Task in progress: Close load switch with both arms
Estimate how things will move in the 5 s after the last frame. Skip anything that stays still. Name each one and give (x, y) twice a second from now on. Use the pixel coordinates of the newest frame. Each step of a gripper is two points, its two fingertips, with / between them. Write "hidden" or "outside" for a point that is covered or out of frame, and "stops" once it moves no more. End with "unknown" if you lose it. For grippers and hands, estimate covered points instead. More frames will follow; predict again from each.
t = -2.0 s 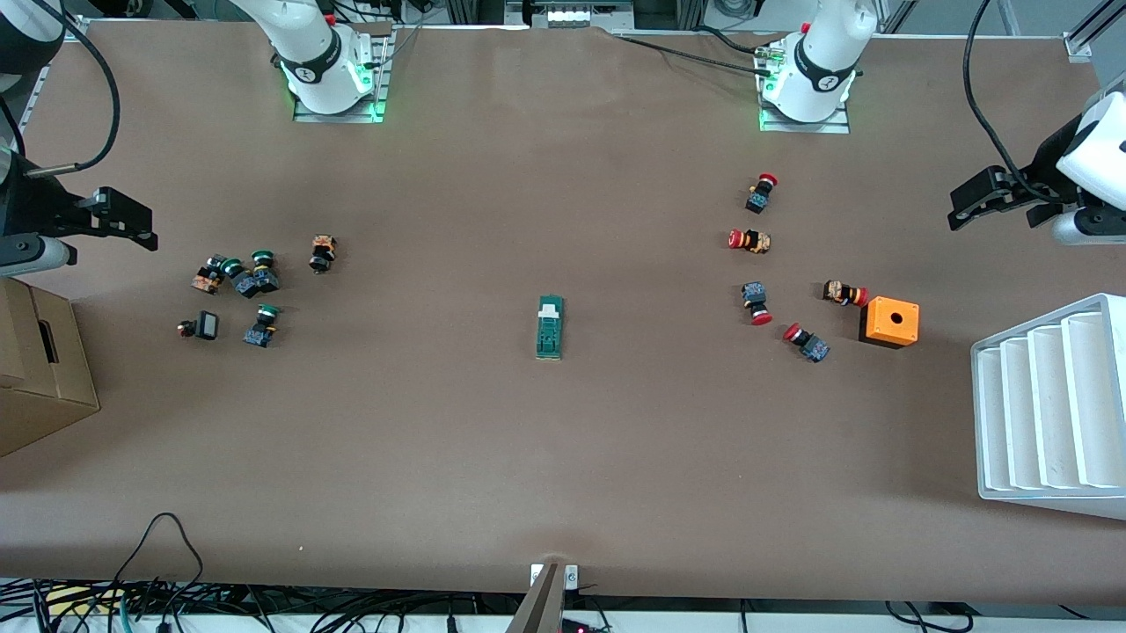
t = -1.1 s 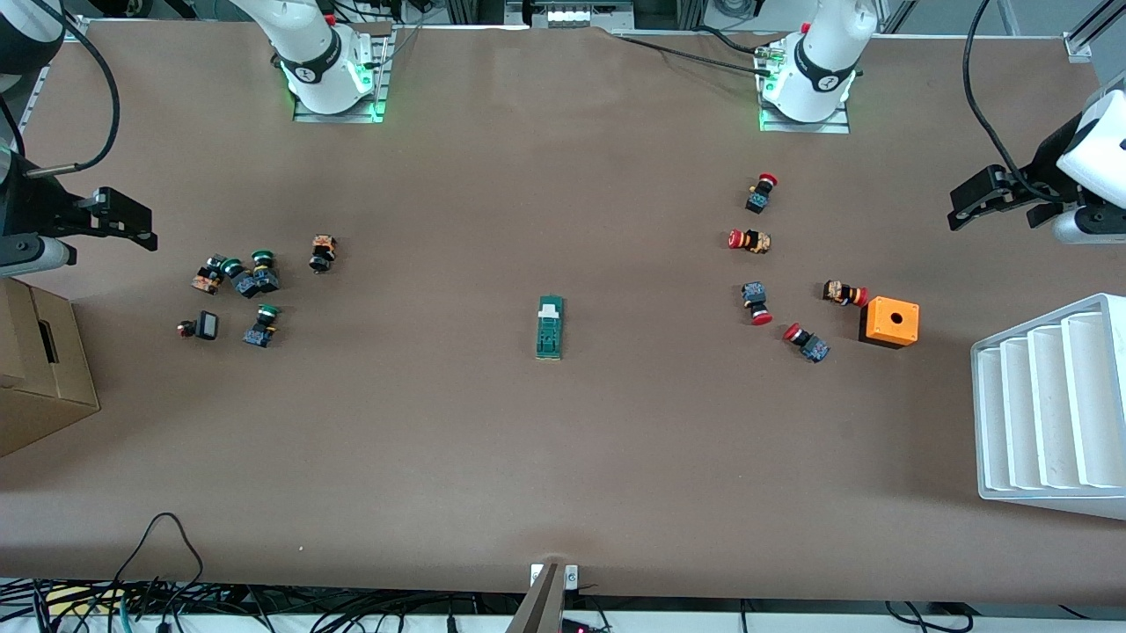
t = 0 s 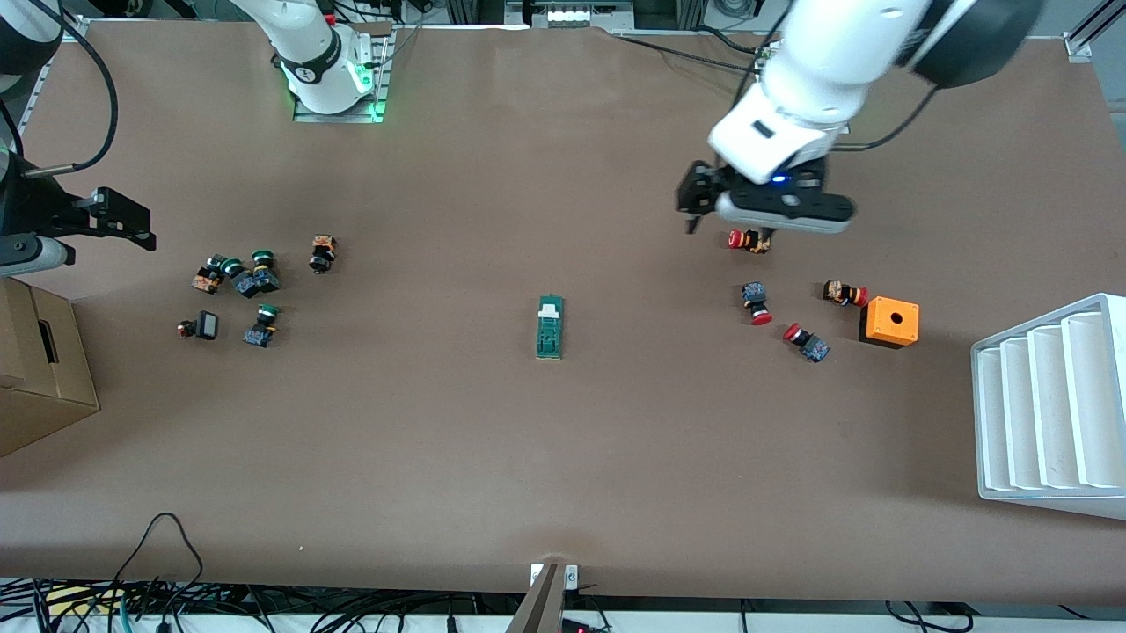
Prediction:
robot's left gripper: (691, 229)/(759, 237) (606, 240)/(669, 246) (556, 258)/(612, 257) (534, 280)/(586, 280) (527, 285)/(574, 288) (535, 296)/(580, 299) (528, 298)/(572, 300) (532, 302)/(573, 304) (540, 307)/(563, 308) stops
robot's right gripper: (77, 258)/(151, 246) (69, 257)/(145, 246) (59, 257)/(135, 246) (59, 263)/(134, 252) (84, 278)/(153, 266) (99, 297)/(164, 284) (175, 332)/(233, 332) (269, 339)/(313, 362) (344, 329)/(373, 369) (428, 317)/(448, 362) (495, 311)/(509, 347)

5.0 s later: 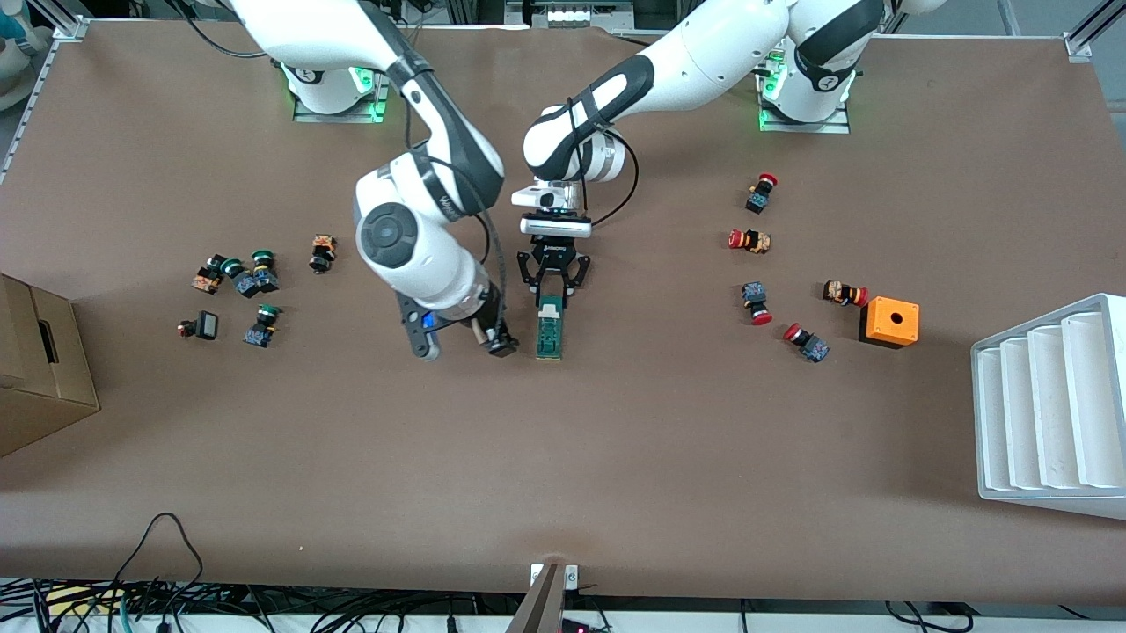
robot's right gripper: (499, 311)/(511, 345) (518, 306)/(526, 332) (532, 296)/(539, 317) (543, 291)/(549, 309) (542, 291)/(549, 308) (545, 296)/(552, 313) stops

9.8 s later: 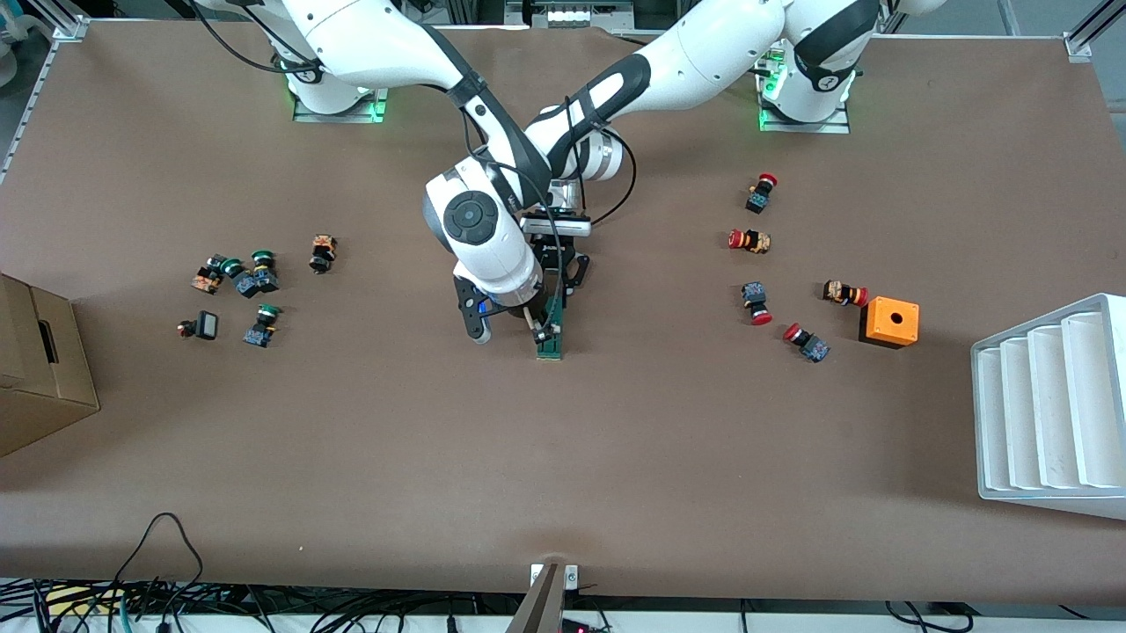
white-tipped load switch lever: (549, 327) (549, 329) (549, 334) (549, 340) (549, 345) stops
robot's left gripper: (539, 307)/(562, 308) (539, 307)/(562, 308) (539, 307)/(562, 308) (539, 307)/(562, 308) (539, 307)/(562, 308) (539, 307)/(562, 308) (539, 307)/(562, 308) (539, 307)/(562, 308) (530, 303)/(563, 304) stops
robot's right gripper: (545, 323)/(548, 331) (545, 325)/(547, 333) (544, 334)/(547, 342) (541, 340)/(544, 351) (541, 344)/(545, 356) (541, 347)/(544, 359) (541, 352)/(544, 364) (528, 349)/(534, 372) (498, 337)/(510, 378) (363, 308)/(396, 352) (226, 261)/(278, 286)

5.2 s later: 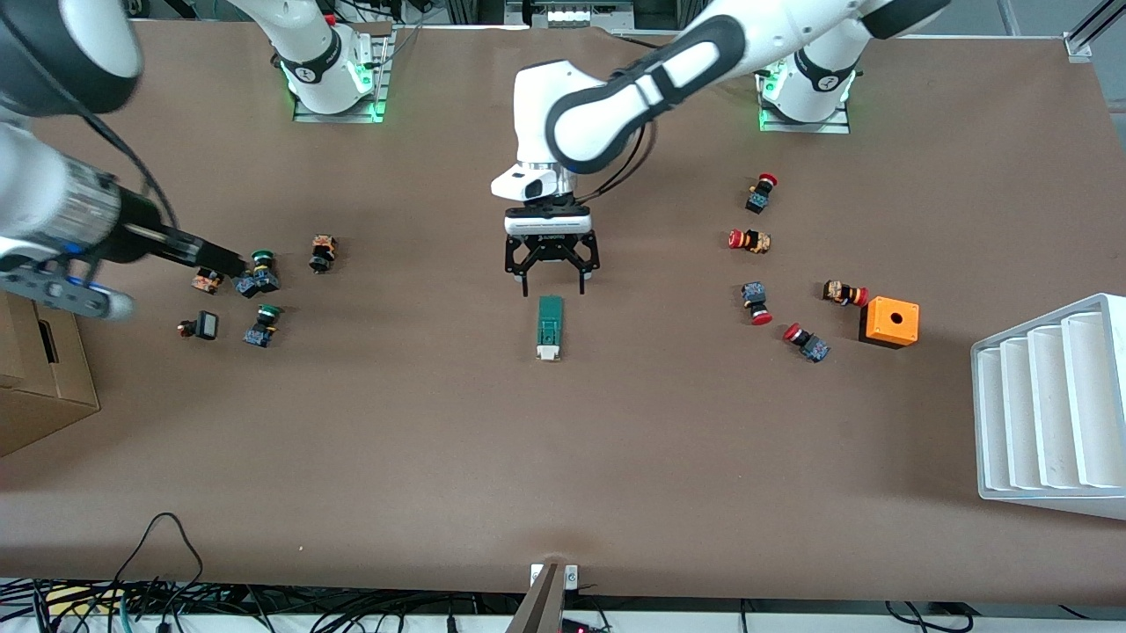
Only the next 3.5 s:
robot's left gripper: (529, 296)/(580, 294) (560, 281)/(614, 278) (632, 265)/(691, 273) (721, 277)/(785, 292) (845, 309)/(915, 328) (970, 306)/(1045, 326) (994, 262)/(1079, 277) (973, 256)/(1050, 269)
robot's right gripper: (184, 252)/(241, 270) (92, 246)/(159, 247) (94, 256)/(162, 256) (85, 268)/(155, 268) (72, 261)/(147, 261) stops

